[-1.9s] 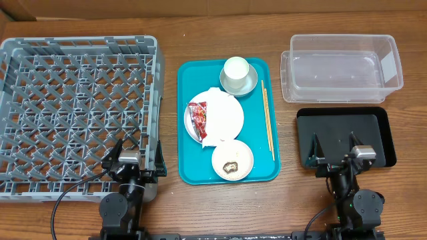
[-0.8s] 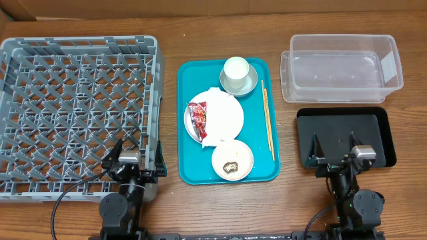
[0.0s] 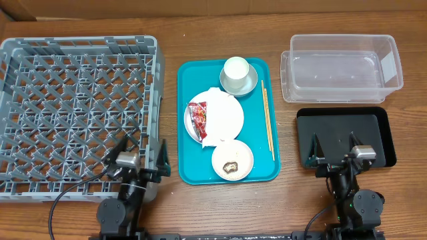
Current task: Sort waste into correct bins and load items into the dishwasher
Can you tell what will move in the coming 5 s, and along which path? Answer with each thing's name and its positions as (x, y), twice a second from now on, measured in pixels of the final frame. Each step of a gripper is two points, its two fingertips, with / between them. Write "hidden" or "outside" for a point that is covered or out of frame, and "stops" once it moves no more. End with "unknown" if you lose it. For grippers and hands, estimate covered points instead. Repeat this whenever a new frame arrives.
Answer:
robot's left gripper: (129, 135)/(164, 140) (144, 129)/(178, 151) (156, 84)/(189, 95) (198, 89)/(230, 95) (197, 102)/(234, 102) (222, 95)/(237, 95) (217, 101)/(237, 102) (110, 77)/(146, 61) (66, 92)/(97, 66) stops
robot's right gripper: (315, 135)/(351, 134) (315, 135)/(351, 134) (315, 135)/(351, 134) (315, 135)/(351, 134) (315, 135)/(351, 134) (315, 135)/(351, 134) (315, 135)/(351, 134) (315, 135)/(351, 134) (324, 163)/(358, 135) (307, 83)/(344, 67) (213, 104)/(228, 100)

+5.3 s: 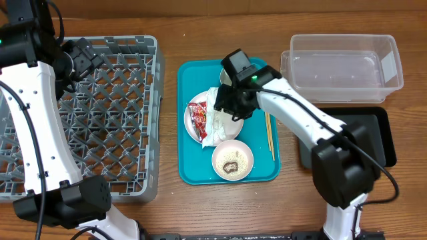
crumpled white tissue: (213, 113) (214, 115) (216, 117) (217, 117) (218, 117) (218, 117) (243, 104) (284, 82) (326, 60) (339, 62) (340, 63)
robot's right gripper: (216, 107)/(231, 111) (214, 110)/(227, 115) (223, 113)/(231, 115) (226, 107)/(238, 111) (222, 111)/(231, 114) (225, 111)/(234, 114) (227, 111)/(233, 113) (232, 103)/(232, 103) (324, 36)/(325, 37) (306, 35)/(325, 51) (219, 106)/(239, 108)

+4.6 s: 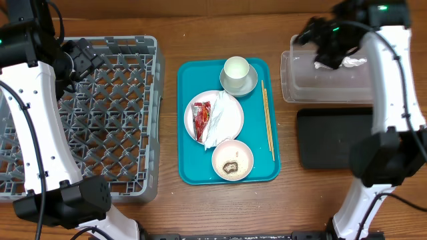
folded white napkin: (219, 120) (219, 120) (218, 122) (222, 107) (269, 64) (330, 52) (332, 79) stops
red wrapper: (200, 119) (200, 119) (200, 119) (200, 119) (200, 119) (200, 119) (200, 119) (200, 119) (201, 120) (257, 69) (302, 55)
robot's right gripper: (290, 47)/(311, 60) (218, 109)/(235, 112) (214, 125)/(227, 129) (224, 127)/(224, 127) (271, 62)/(271, 62) (324, 45)/(334, 56) (237, 61)/(261, 68) (193, 118)/(218, 119) (202, 122)/(213, 122) (234, 73)/(234, 73) (331, 33)/(346, 60)

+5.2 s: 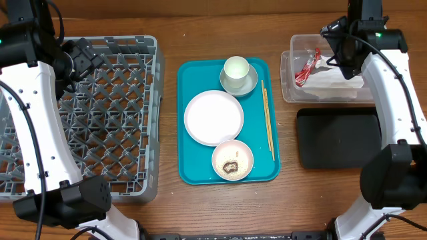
small pink bowl: (232, 160) (232, 160) (232, 160) (232, 160) (232, 160) (232, 160) (236, 160) (238, 159) (236, 160) (234, 160) (264, 144)
brown food scrap: (230, 167) (230, 167) (230, 167) (230, 167) (230, 167) hidden hidden hidden (234, 167) (232, 167) (261, 151)
white rice: (232, 163) (232, 163) (232, 163) (232, 163) (232, 163) (232, 163) (236, 163) (238, 163) (236, 163) (234, 164) (264, 148)
robot's left gripper: (66, 92)/(97, 66) (66, 92)/(97, 66) (67, 92)/(98, 66) (90, 94)/(117, 66) (83, 88)/(110, 60) stops
robot's right gripper: (328, 36)/(346, 65) (383, 28)/(417, 56) outside (420, 45)/outside (233, 135)/(263, 135) (197, 174)/(219, 163) (195, 172)/(212, 164) (201, 145)/(222, 141) (205, 167)/(220, 165) (215, 167)/(215, 166) (229, 141)/(229, 141)

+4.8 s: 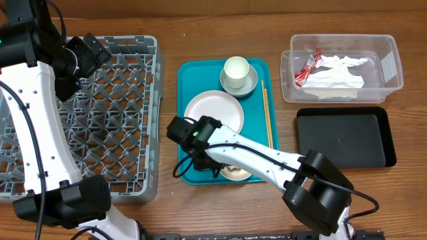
small pink bowl: (236, 160) (307, 121) (362, 118) (353, 122) (356, 123) (357, 120) (355, 115) (355, 111) (355, 114) (353, 114) (354, 111)
brown food scrap: (234, 167) (302, 127) (363, 120) (357, 130) (359, 142) (363, 152) stops
white rice: (236, 163) (306, 124) (364, 120) (356, 132) (358, 142) stops
robot's right gripper: (218, 162)/(218, 162) (286, 109)/(286, 109) (354, 99)/(354, 99) (346, 106)/(346, 106) (368, 110)/(368, 110) (366, 108)/(366, 108) (366, 102)/(366, 102) (365, 100)/(365, 100) (366, 102)/(366, 102) (366, 100)/(366, 100) (368, 99)/(368, 99)

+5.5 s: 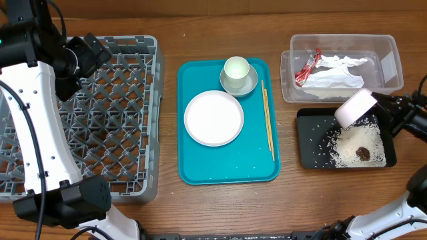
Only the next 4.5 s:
small pink bowl: (356, 108) (358, 109) (340, 111) (242, 147) (201, 161) stops
robot's left gripper: (82, 88)/(109, 60) (82, 88)/(109, 60) (82, 88)/(109, 60) (82, 88)/(109, 60) (82, 88)/(109, 60) (82, 88)/(109, 60) (103, 92)/(126, 67) (186, 131)/(219, 130) (215, 166)/(239, 168) (217, 170)/(234, 171)
robot's right gripper: (371, 96)/(371, 96) (373, 96)/(373, 96) (351, 97)/(351, 97) (234, 139)/(234, 139) (198, 164)/(200, 164) (247, 92)/(277, 102) (400, 58)/(425, 92) (410, 60)/outside stops

